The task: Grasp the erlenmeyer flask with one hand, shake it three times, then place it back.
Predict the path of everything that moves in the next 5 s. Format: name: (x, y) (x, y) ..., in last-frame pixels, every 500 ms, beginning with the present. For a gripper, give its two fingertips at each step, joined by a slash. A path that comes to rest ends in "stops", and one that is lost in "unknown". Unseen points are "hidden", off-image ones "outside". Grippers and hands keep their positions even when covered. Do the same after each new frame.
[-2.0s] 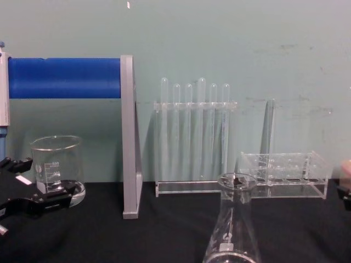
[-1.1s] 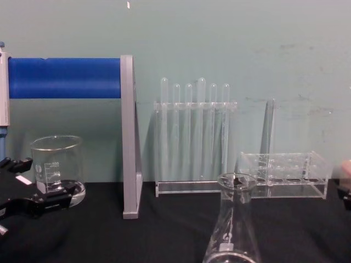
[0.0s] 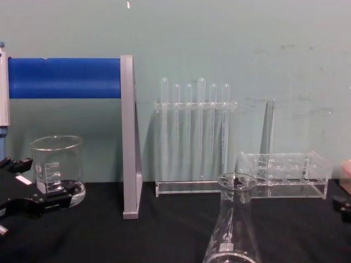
glass erlenmeyer flask: (233, 237) (233, 237) (233, 237) (233, 237) (233, 237) (233, 237) (233, 237) (235, 236) (238, 219) (241, 202) (244, 185)
robot's right gripper: (336, 200)/outside (303, 214)/(340, 193) (265, 211)/(299, 187) (237, 208)/(272, 184) (215, 207)/(250, 185) (210, 207)/(245, 185) (213, 204)/(243, 186) (221, 200)/(237, 190) (226, 177)/(242, 168) (233, 137)/(251, 130) (234, 136)/(251, 129)

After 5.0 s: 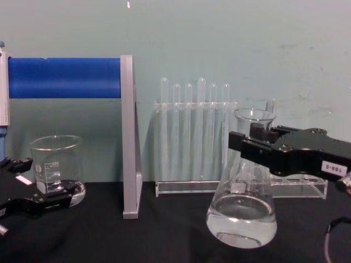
glass erlenmeyer flask: (245, 184) (215, 204) (181, 218) (195, 209) (257, 180) (285, 172) (281, 176) (250, 189) (218, 202) (271, 181) (315, 165)
robot's right gripper: (234, 136)/(251, 129) (206, 155)/(225, 146) (151, 176)/(173, 162) (161, 170)/(182, 157) (247, 134)/(266, 128) (301, 121)/(321, 118) (257, 137)/(276, 132) (196, 159)/(216, 150) (202, 155)/(222, 147) (265, 135)/(284, 131) (308, 124)/(328, 121)

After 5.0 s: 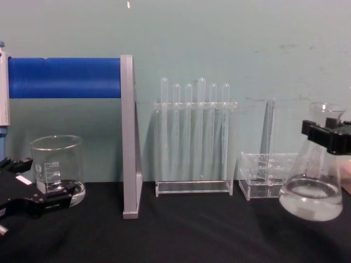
glass erlenmeyer flask: (315, 165) (297, 170) (231, 197) (207, 209) (256, 186) (300, 167) (314, 165) (282, 176) (261, 187) (249, 202) (245, 217)
robot's right gripper: (308, 124)/(328, 121) (289, 127)/(308, 124) (215, 152)/(235, 144) (189, 163)/(209, 153) (235, 143)/(255, 137) (294, 126)/(314, 122) (313, 123)/(332, 120) (265, 136)/(284, 131) (239, 144)/(258, 137) (237, 158)/(256, 152) (231, 175)/(249, 168)

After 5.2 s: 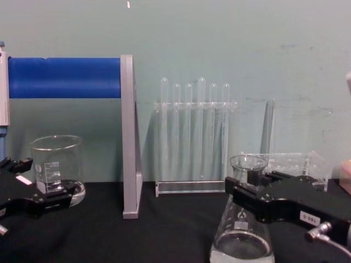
glass erlenmeyer flask: (243, 222) (242, 228) stops
robot's right gripper: (230, 180)/(249, 172) (229, 187)/(248, 179) (230, 188)/(248, 181) (230, 188)/(249, 181) (229, 188)/(249, 180) (219, 193)/(259, 177) (219, 193)/(260, 177) (228, 201)/(268, 183) (254, 215)/(292, 193) (280, 202)/(320, 185) (306, 178)/(350, 164)

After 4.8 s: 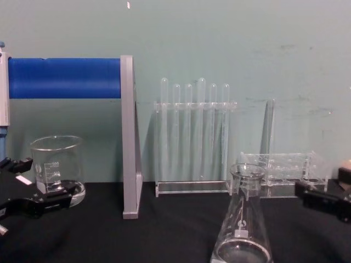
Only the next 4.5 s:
robot's right gripper: (299, 185)/(342, 171) (309, 173)/outside (307, 177)/outside stops

